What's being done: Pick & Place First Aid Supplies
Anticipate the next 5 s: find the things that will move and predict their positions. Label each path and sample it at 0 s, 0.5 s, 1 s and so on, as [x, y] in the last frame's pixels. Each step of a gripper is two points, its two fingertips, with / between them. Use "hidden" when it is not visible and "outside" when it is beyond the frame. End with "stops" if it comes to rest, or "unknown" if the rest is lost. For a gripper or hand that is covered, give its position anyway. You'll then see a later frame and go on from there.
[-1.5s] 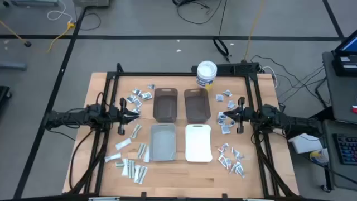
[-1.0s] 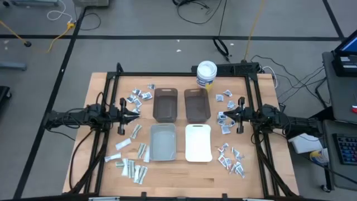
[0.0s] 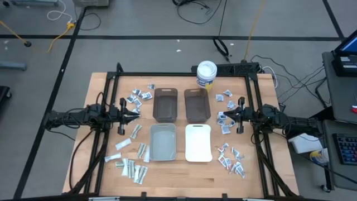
robot's right gripper: [223, 114]/[223, 114] [223, 114]/[223, 114] [223, 114]/[223, 114] [223, 114]/[223, 114] [223, 114]/[223, 114] [223, 114]/[223, 114] [223, 114]/[223, 113] [223, 114]/[223, 113] [223, 113]/[223, 113] [228, 99]/[228, 98] [231, 92]/[231, 92]

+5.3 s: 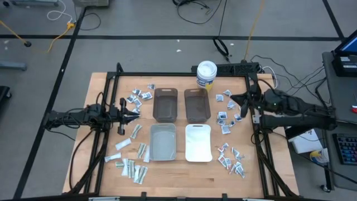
robot's right gripper: [230, 96]/[230, 96] [226, 108]/[226, 108] [228, 108]/[228, 108] [231, 107]/[231, 107] [233, 108]/[233, 108] [235, 111]/[235, 111] [234, 113]/[234, 113] [234, 113]/[235, 113] [233, 112]/[236, 110] [233, 114]/[240, 109] [231, 117]/[238, 112]

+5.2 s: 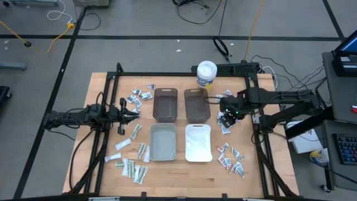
robot's right gripper: [229, 120]/[236, 116] [231, 121]/[238, 117] [227, 126]/[234, 123] [225, 129]/[232, 126] [223, 131]/[230, 128] [224, 131]/[229, 129] [225, 131]/[228, 130] [228, 131]/[228, 131] [228, 128]/[228, 128] [225, 122]/[225, 122] [226, 116]/[226, 116]

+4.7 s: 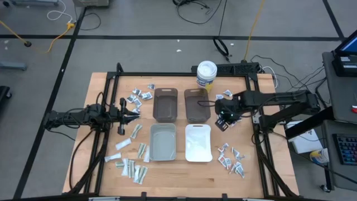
robot's right gripper: [225, 119]/[225, 119] [225, 115]/[225, 115] [217, 109]/[217, 109] [206, 102]/[206, 102] [200, 98]/[200, 98] [200, 103]/[200, 103] [202, 108]/[202, 108] [201, 112]/[202, 111] [199, 113]/[203, 109] [197, 108]/[200, 104] [197, 106]/[201, 102]

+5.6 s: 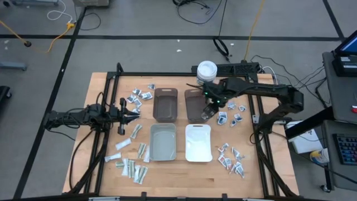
robot's right gripper: [212, 109]/[216, 106] [226, 114]/[230, 111] [235, 117]/[240, 115] [234, 115]/[239, 113] [232, 119]/[237, 117] [230, 121]/[235, 120] [231, 122]/[233, 121] [232, 122]/[232, 122] [235, 120]/[235, 120] [236, 116]/[236, 116] [234, 115]/[234, 115]

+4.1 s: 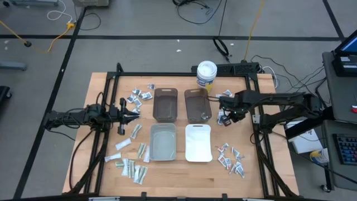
robot's right gripper: [234, 119]/[234, 119] [237, 115]/[237, 115] [230, 114]/[230, 114] [214, 108]/[214, 108] [203, 104]/[203, 104] [201, 107]/[201, 107] [201, 112]/[201, 112] [200, 113]/[202, 111] [199, 114]/[202, 110] [201, 111]/[205, 107] [208, 111]/[212, 107]

